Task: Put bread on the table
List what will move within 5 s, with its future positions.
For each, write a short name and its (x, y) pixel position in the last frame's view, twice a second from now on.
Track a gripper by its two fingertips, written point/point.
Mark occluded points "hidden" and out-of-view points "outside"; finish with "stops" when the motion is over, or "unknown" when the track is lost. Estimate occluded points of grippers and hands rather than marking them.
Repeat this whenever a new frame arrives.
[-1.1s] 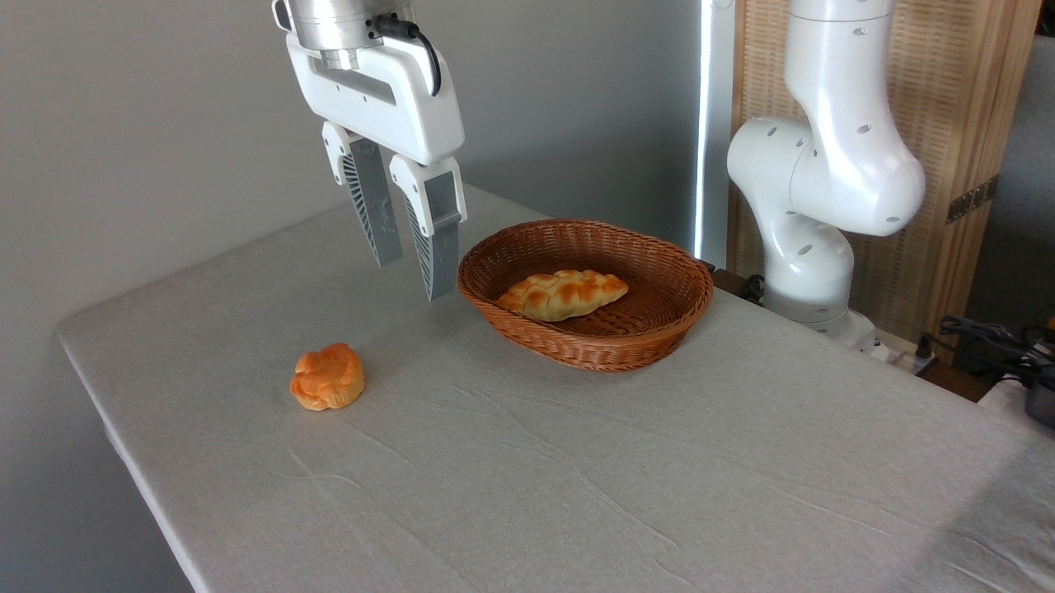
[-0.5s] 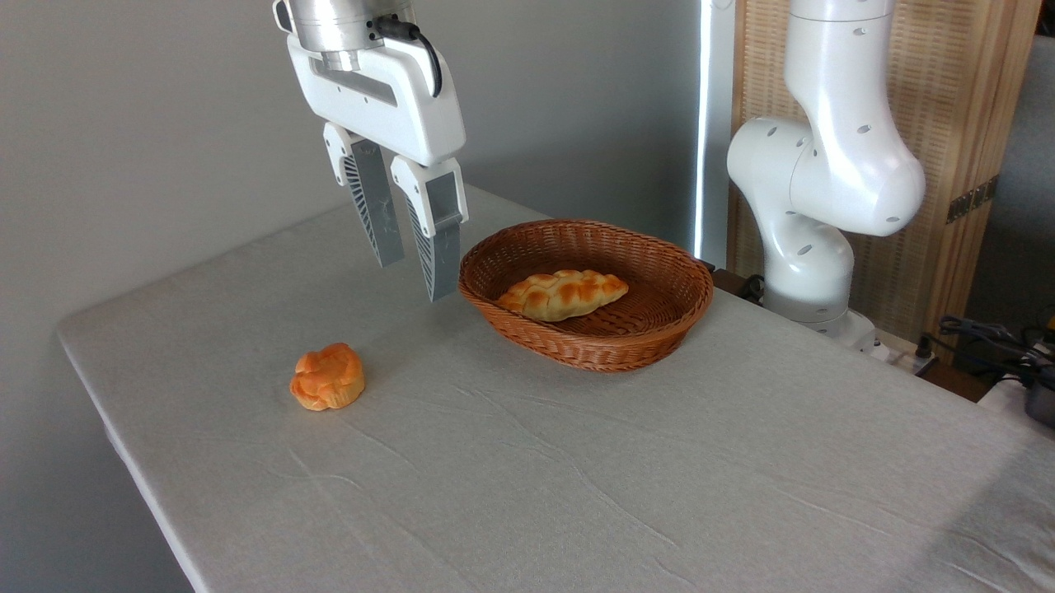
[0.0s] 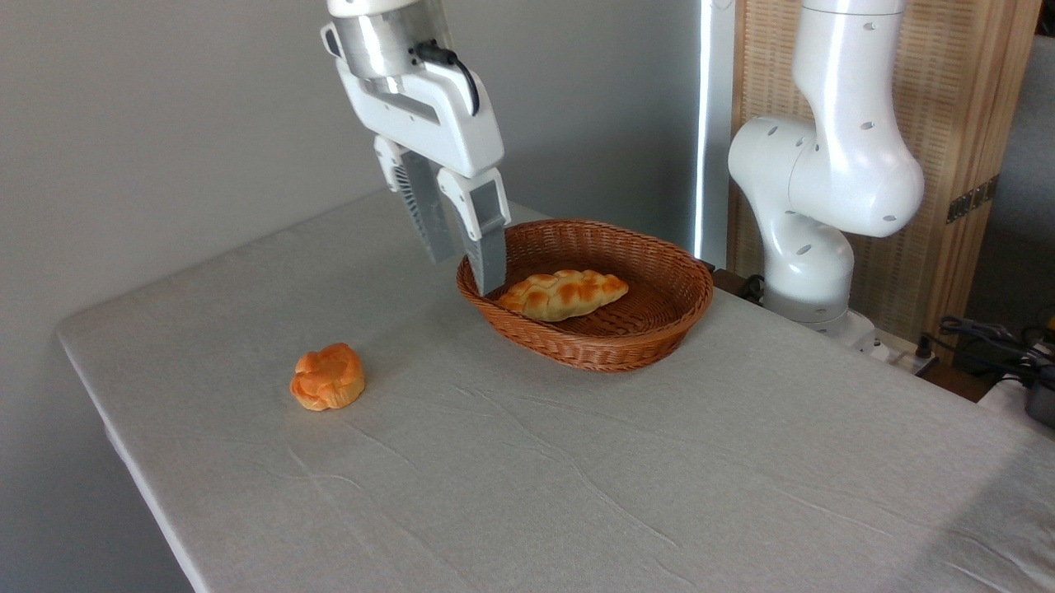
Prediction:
robot gripper: (445, 259)/(493, 292) (542, 257)/(570, 292) (560, 277)/(587, 311) (556, 290)/(577, 325) (555, 293)/(574, 327) (555, 294)/(573, 323) (559, 296)/(570, 315) (559, 295)/(569, 310) (559, 295)/(569, 310) (559, 294)/(569, 308) (563, 279)/(573, 292)

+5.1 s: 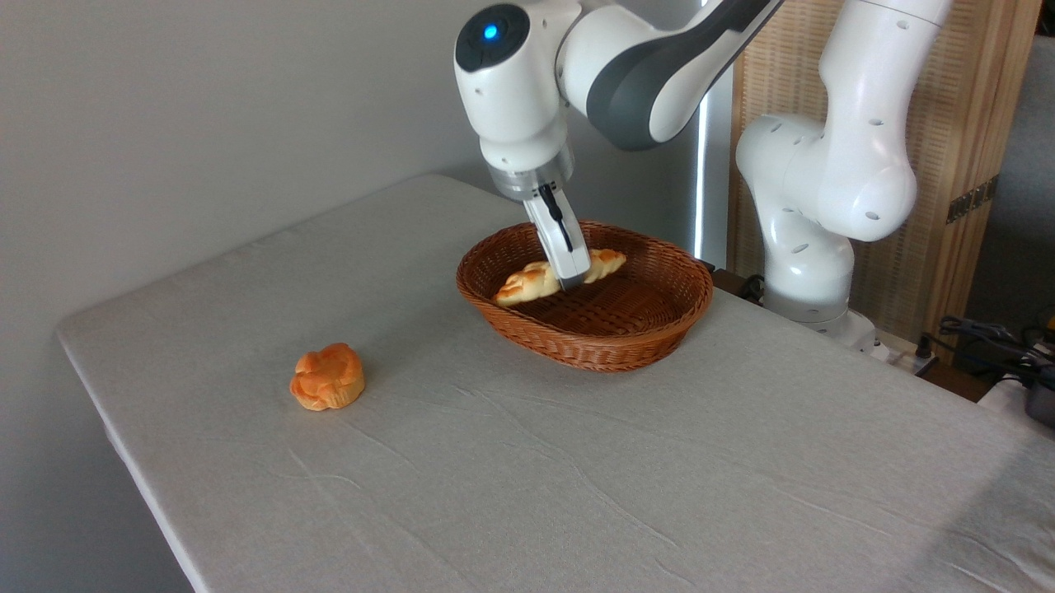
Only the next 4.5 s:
braided bread loaf: (559, 275) (529, 257) (516, 255) (484, 312) (441, 378) (437, 416) (444, 447) (447, 460) stops
robot gripper: (564, 275)/(574, 288) (529, 250)/(539, 264) (519, 249)/(529, 262) (491, 304)/(506, 319) (446, 367)/(466, 383) (435, 379)/(460, 407) (433, 379)/(465, 421) (426, 378)/(459, 424) (410, 326)/(458, 366) (387, 282)/(448, 319)

